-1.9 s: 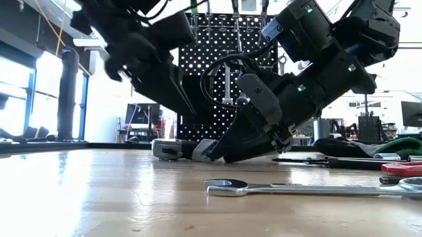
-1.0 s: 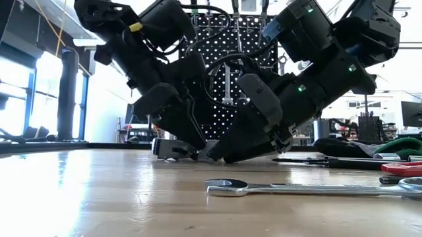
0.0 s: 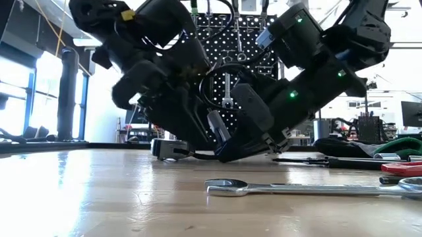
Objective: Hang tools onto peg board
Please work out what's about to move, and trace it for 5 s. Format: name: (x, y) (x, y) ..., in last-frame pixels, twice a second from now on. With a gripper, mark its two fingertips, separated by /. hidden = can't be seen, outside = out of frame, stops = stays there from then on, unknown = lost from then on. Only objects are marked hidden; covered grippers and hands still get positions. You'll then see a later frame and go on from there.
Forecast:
grey folding tool: (221, 132) (222, 132) (236, 92) (276, 67) (269, 81) (264, 93) (262, 100) stops
robot's left gripper: (213, 133)/(211, 133) (206, 113)/(204, 113) (197, 82)/(195, 81) (202, 82)/(200, 82) (202, 82)/(200, 81) (203, 82)/(201, 81) (203, 82)/(201, 81) (202, 81)/(200, 80) (232, 52)/(234, 51) (244, 84)/(247, 85) (260, 82)/(264, 83)
robot's right gripper: (222, 159)/(223, 159) (225, 161)/(226, 161) (239, 119)/(240, 119) (280, 87)/(280, 87) (269, 94)/(269, 94) (266, 110)/(266, 110) stops

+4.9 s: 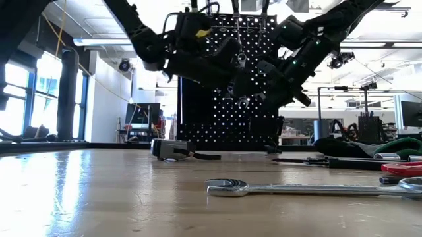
grey folding tool: (261, 98) (255, 107) (255, 109) (255, 114) hidden hidden hidden hidden hidden hidden hidden
robot's left gripper: (259, 81)/(262, 82) (255, 91)/(259, 92) (254, 93)/(258, 94) (253, 95)/(256, 96) (253, 96)/(256, 97) (256, 104)/(258, 106) (253, 120)/(254, 121) (255, 126)/(256, 128) (262, 128)/(263, 130) (270, 123)/(270, 125) (273, 119)/(274, 121)
robot's right gripper: (263, 111)/(263, 112) (265, 113)/(266, 113) (265, 113)/(266, 114) (266, 112)/(268, 113) (266, 104)/(270, 107) (264, 98)/(266, 102) (276, 95)/(276, 101) (316, 105)/(315, 111) (365, 122)/(367, 124) (399, 135)/(412, 139) (380, 146)/(399, 154)

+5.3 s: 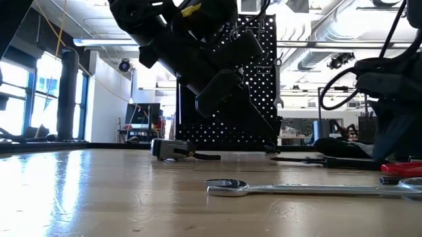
chrome socket: hidden hidden (369, 157) (372, 157) (374, 157) (373, 157) (368, 154) (359, 145) hidden hidden hidden
black screwdriver: (341, 163) (348, 163) (355, 163) stops
red-handled tool: (404, 169) (410, 169) (416, 170) stops
robot's left gripper: (273, 119)/(275, 120) (273, 119)/(274, 120) (273, 119)/(274, 120) (273, 119)/(274, 120) (273, 119)/(274, 120) (273, 119)/(274, 120) (271, 121)/(272, 123) (247, 122)/(247, 125) (210, 109)/(210, 110) (192, 97)/(191, 96) (197, 87)/(196, 86)
robot's right gripper: (376, 163)/(396, 169) (397, 157)/(405, 159) (371, 144)/(372, 143) (364, 145)/(363, 143) (370, 148)/(366, 145) (376, 167)/(371, 159) (374, 165)/(372, 161) (346, 140)/(346, 139) (292, 115)/(295, 114) (263, 102)/(268, 101) (260, 105)/(265, 105)

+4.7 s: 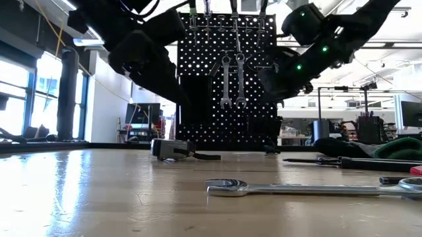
robot's left gripper: (192, 94)/(191, 93) (198, 85)/(197, 84) (202, 81)/(201, 80) (204, 79)/(204, 77) (211, 67)/(210, 65) (216, 60)/(215, 56) (225, 74)/(224, 71) (228, 81)/(227, 79) (228, 82)/(227, 79) (228, 81)/(227, 79) (220, 92)/(219, 91)
robot's right gripper: (261, 101)/(265, 101) (260, 106)/(264, 106) (256, 105)/(264, 107) (256, 75)/(262, 81) (317, 95)/(320, 104) outside outside outside outside outside (379, 149)/(387, 152)

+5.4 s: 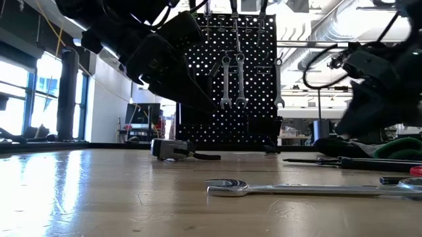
robot's left gripper: (218, 98)/(217, 97) (213, 106)/(212, 105) (214, 104)/(214, 103) (217, 100)/(217, 98) (219, 97)/(219, 96) (222, 93)/(222, 91) (220, 96)/(220, 94) (220, 96)/(220, 94) (220, 96)/(219, 94) (229, 79)/(228, 76) (241, 46)/(239, 41)
robot's right gripper: (338, 133)/(343, 137) (294, 115)/(299, 119) (265, 99)/(270, 101) (261, 98)/(266, 99) (260, 98)/(264, 99) (258, 101)/(262, 102) (247, 107)/(252, 107) (250, 112)/(255, 112) (249, 112)/(257, 112) (253, 82)/(259, 86) (288, 72)/(288, 83)

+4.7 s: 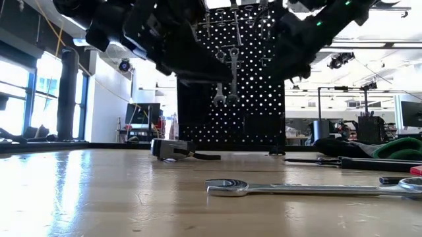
robot's left gripper: (235, 64)/(233, 60) (242, 48)/(240, 43) (238, 62)/(236, 58) (232, 75)/(231, 73) (231, 81)/(231, 79) (232, 82)/(232, 80) (231, 83)/(231, 81) (231, 85)/(231, 83) (231, 87)/(231, 86) (225, 96)/(226, 94) (224, 98)/(224, 96)
robot's right gripper: (265, 75)/(268, 83) (285, 75)/(286, 83) (291, 86)/(293, 90) (309, 71)/(315, 73) (289, 92)/(297, 95) (279, 94)/(286, 97) (275, 102)/(282, 105) (276, 100)/(284, 103) (275, 96)/(282, 99) (272, 103)/(280, 105) (277, 89)/(284, 92)

